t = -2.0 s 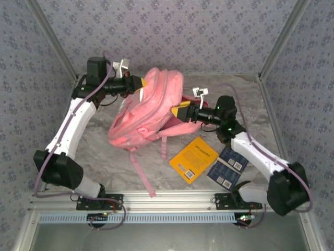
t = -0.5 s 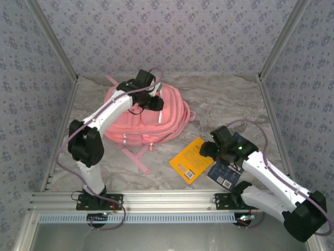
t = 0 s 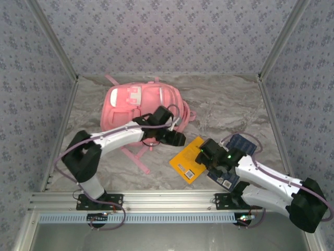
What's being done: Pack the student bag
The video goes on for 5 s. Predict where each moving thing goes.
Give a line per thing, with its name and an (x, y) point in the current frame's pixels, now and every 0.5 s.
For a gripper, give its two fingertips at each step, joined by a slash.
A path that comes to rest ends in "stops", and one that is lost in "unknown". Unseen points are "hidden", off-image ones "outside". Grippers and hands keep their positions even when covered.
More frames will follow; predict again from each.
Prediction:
yellow book: (194, 160) (194, 160) (193, 158) (194, 155) (195, 154) (195, 146) (197, 143) (196, 141) (196, 138) (196, 136) (197, 135)
robot's left gripper: (176, 142)/(184, 143) (180, 151)/(188, 152) (183, 149)/(188, 149) (189, 146)/(190, 146) (190, 144)/(190, 144) (186, 136)/(186, 136) (188, 131)/(188, 131) (177, 133)/(183, 132) (176, 139)/(182, 138) (184, 141)/(184, 141) (185, 140)/(186, 140)
robot's right gripper: (200, 160)/(212, 169) (202, 160)/(211, 169) (202, 159)/(211, 168) (202, 158)/(211, 168) (201, 153)/(213, 164) (198, 144)/(205, 154) (194, 141)/(196, 144) (196, 140)/(197, 141) (195, 139)/(196, 140) (196, 133)/(199, 136) (198, 131)/(202, 135)

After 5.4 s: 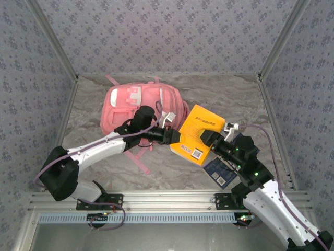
yellow book: (198, 135) (196, 135) (193, 136) (189, 137) (189, 139) (188, 142) (187, 144) (186, 137) (185, 124) (186, 120) (187, 117)
robot's left gripper: (184, 140)/(184, 140) (181, 140)/(183, 140) (170, 129)/(175, 129) (179, 129)/(182, 131) (181, 132)/(181, 132) (180, 135)/(180, 136) (180, 135)/(179, 138) (180, 135)/(179, 136) (173, 110)/(174, 110) (172, 106)/(172, 105) (172, 109)/(172, 108)
robot's right gripper: (199, 132)/(204, 136) (203, 133)/(204, 134) (198, 135)/(199, 135) (196, 134)/(196, 134) (196, 135)/(197, 134) (198, 131)/(201, 127) (200, 129)/(200, 128) (201, 128)/(206, 124) (207, 126)/(217, 129) (198, 121)/(204, 128) (188, 118)/(190, 120)

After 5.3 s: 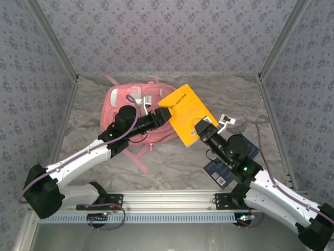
pink backpack: (145, 113) (145, 113) (145, 113) (145, 113) (145, 114) (146, 115) (145, 117) (148, 120) (148, 121) (149, 121) (154, 119)
yellow book: (187, 115) (202, 128) (212, 134) (214, 136) (216, 134) (214, 126) (190, 121) (169, 119) hidden hidden hidden
robot's left gripper: (169, 115)/(173, 111) (156, 102)/(167, 99) (163, 106)/(169, 105) (165, 108)/(169, 108) (165, 108)/(165, 108) (158, 102)/(158, 102) (150, 100)/(150, 100) (146, 98)/(146, 98) (146, 97)/(146, 97) (144, 96)/(144, 96) (141, 92)/(141, 92)
robot's right gripper: (194, 119)/(195, 120) (207, 131)/(208, 132) (217, 136)/(219, 137) (220, 136)/(222, 138) (217, 137)/(219, 139) (219, 122)/(221, 123) (198, 120)/(199, 121) (170, 114)/(172, 115) (159, 117)/(161, 119) (152, 117)/(163, 120) (190, 124)/(203, 125)

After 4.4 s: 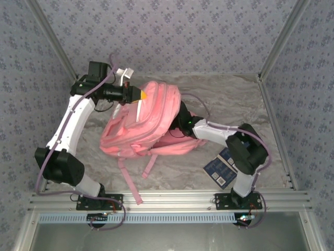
pink backpack: (148, 121) (153, 119) (158, 117) (166, 121) (145, 110) (135, 105) stops
dark blue book: (239, 153) (239, 153) (239, 153) (239, 153) (238, 153) (224, 146) (204, 140) (199, 140) (200, 141) (199, 140) (196, 140)
robot's left gripper: (146, 97)/(146, 97) (140, 94)/(140, 94) (167, 91)/(167, 91) (181, 117)/(181, 117) (151, 108)/(158, 109) (173, 115)/(181, 116) (183, 132)/(190, 132) (186, 137)/(193, 137) (189, 140)/(194, 140) (188, 139)/(192, 139) (188, 140)/(191, 140)
robot's right gripper: (148, 117)/(157, 121) (184, 122)/(196, 123) (223, 132)/(238, 139) (236, 144)/(251, 158) (237, 147)/(248, 162) (222, 140)/(234, 149) (199, 141)/(211, 145) (202, 138)/(213, 145) (202, 135)/(212, 144) (201, 130)/(211, 139) (197, 126)/(203, 134)

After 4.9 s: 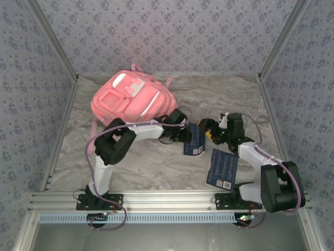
dark blue book: (195, 139) (199, 142) (199, 135) (188, 130) (180, 136) (175, 134) (167, 118) (165, 114) (166, 114) (190, 116) (204, 124)
robot's left gripper: (188, 140)/(191, 140) (189, 142)/(192, 142) (180, 137)/(187, 137) (169, 123)/(178, 126) (171, 134)/(173, 139) (167, 136)/(168, 136) (161, 121)/(161, 121) (159, 119)/(159, 119) (160, 118)/(160, 118) (154, 113)/(160, 113) (146, 104)/(155, 104)
robot's right gripper: (198, 124)/(205, 133) (197, 135)/(202, 142) (203, 135)/(204, 135) (189, 127)/(190, 127) (182, 136)/(182, 135) (187, 136)/(188, 129) (191, 127)/(193, 125) (181, 132)/(180, 127) (177, 125)/(177, 124) (194, 124)/(194, 124) (210, 133)/(211, 133)

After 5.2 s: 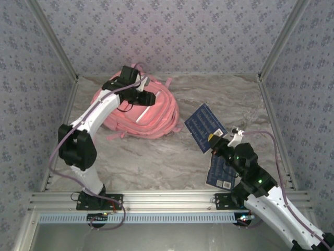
pink backpack: (135, 105) (135, 105) (135, 105) (138, 107) (143, 115) (145, 118) (145, 118) (146, 118) (146, 118) (142, 116) (140, 115)
dark blue book: (206, 128) (207, 130) (207, 131) (207, 132) (199, 130) hidden hidden hidden hidden hidden hidden
robot's left gripper: (145, 101)/(153, 101) (147, 108)/(154, 108) (152, 110)/(154, 110) (152, 104)/(152, 104) (145, 93)/(145, 93) (145, 96)/(145, 96) (147, 96)/(147, 96) (147, 95)/(147, 95) (144, 94)/(144, 94) (149, 104)/(149, 104) (141, 105)/(149, 106)
robot's right gripper: (210, 135)/(211, 135) (212, 136)/(213, 136) (212, 137)/(212, 138) (213, 137)/(213, 137) (206, 136)/(207, 136) (188, 130)/(189, 130) (156, 120)/(156, 120) (140, 120)/(145, 123) (159, 125)/(169, 127) (206, 138)/(217, 142) (228, 159)/(243, 171)

